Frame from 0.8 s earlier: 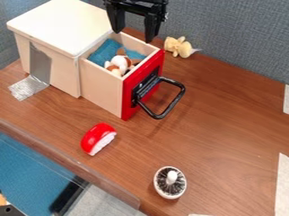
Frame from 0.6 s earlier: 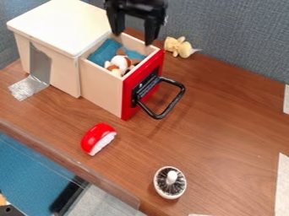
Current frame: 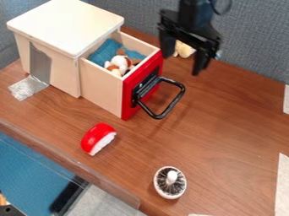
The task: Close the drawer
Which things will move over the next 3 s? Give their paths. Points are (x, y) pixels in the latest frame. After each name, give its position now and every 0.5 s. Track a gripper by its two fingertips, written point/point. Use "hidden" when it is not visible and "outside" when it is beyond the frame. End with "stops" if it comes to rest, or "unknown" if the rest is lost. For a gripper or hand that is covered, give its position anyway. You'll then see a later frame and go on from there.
wooden drawer with red front: (121, 74) (121, 74) (116, 71) (102, 64) (89, 57) (82, 53) (80, 52)
black robot gripper: (166, 58)/(195, 75) (163, 85)/(188, 104) (155, 99)/(176, 117) (143, 95)/(157, 106) (131, 92)/(138, 95) (121, 87)/(134, 92) (130, 78)/(152, 89)

